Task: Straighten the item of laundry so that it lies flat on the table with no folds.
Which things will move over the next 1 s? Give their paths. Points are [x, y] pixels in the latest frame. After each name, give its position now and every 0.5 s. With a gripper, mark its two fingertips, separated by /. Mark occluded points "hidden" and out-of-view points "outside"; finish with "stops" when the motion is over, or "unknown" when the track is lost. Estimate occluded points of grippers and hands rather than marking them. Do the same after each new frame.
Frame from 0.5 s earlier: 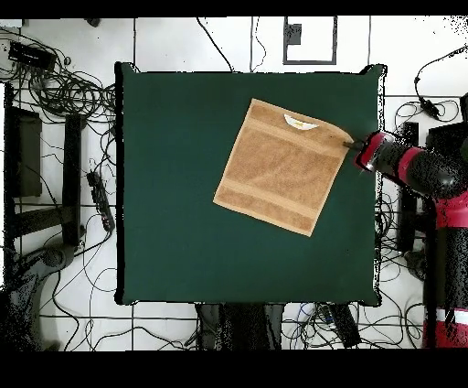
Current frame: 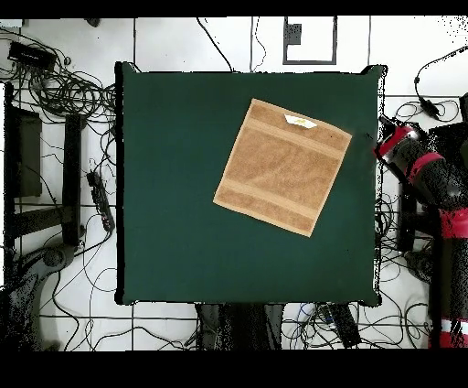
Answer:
gripper: [368, 134]/[379, 123] [389, 124]/[403, 114] [381, 128]/[394, 118]

